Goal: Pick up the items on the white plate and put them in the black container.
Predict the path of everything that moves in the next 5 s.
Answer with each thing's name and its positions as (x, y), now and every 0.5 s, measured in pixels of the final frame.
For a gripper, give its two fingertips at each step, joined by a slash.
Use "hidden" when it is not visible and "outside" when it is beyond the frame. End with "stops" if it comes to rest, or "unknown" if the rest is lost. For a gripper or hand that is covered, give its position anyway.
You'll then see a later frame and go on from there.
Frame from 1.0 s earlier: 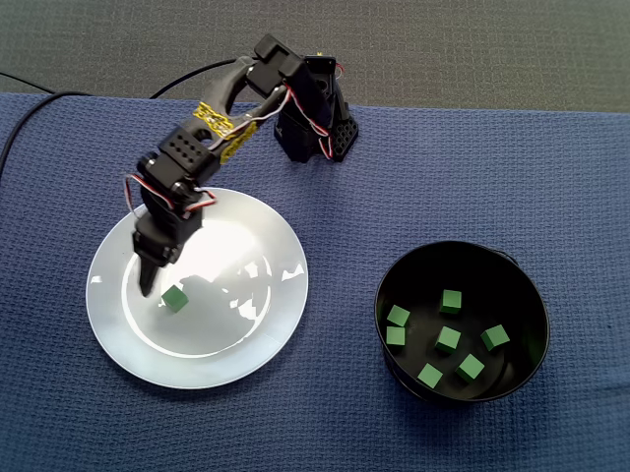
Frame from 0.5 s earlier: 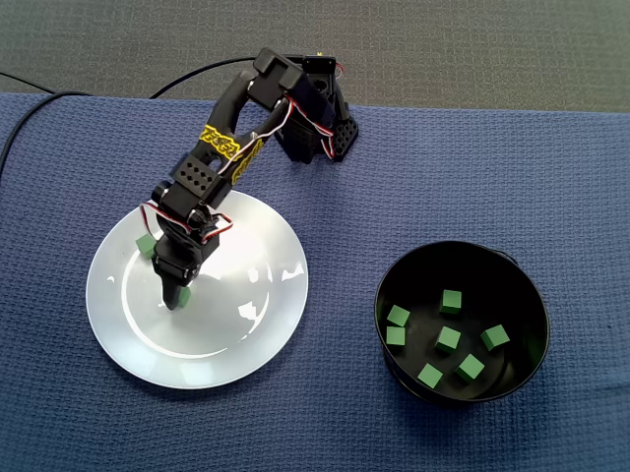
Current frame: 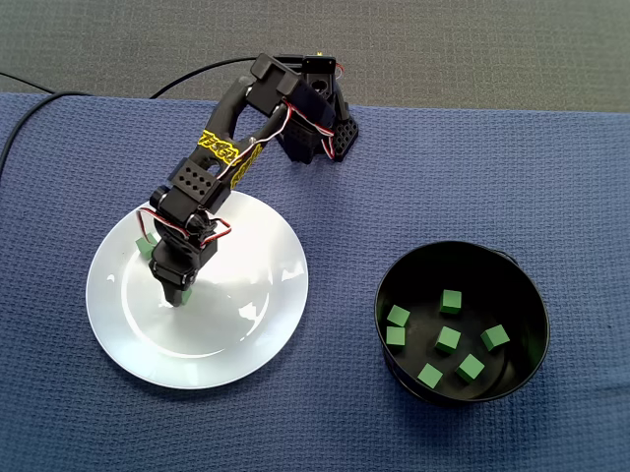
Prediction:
green cube: (179, 294) (181, 288) (273, 275) (422, 280) (430, 308) (427, 325) stops
gripper: (191, 283)/(185, 290) (190, 282)/(188, 285) (237, 272)/(236, 275) (419, 283)/(422, 284) (425, 304)/(429, 306) (397, 255)/(422, 269) (193, 196)/(172, 213) (181, 214)/(148, 222) (154, 225)/(121, 236) (163, 234)/(131, 247) (174, 242)/(152, 251)

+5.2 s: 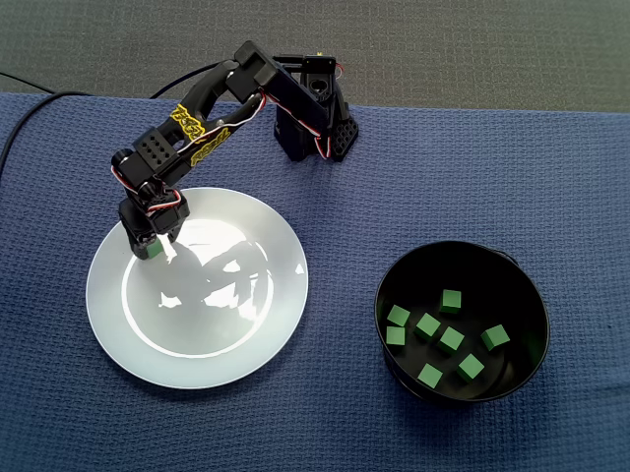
green cube: (151, 246) (153, 234) (165, 208) (368, 258) (422, 306) (423, 327) (424, 343) (424, 356) stops
gripper: (174, 241)/(162, 247) (169, 231)/(166, 233) (158, 215)/(155, 217) (391, 257)/(394, 257) (419, 315)/(422, 316) (411, 299)/(436, 311) (331, 181)/(361, 182) (303, 214)/(326, 216) (309, 211)/(325, 211) stops

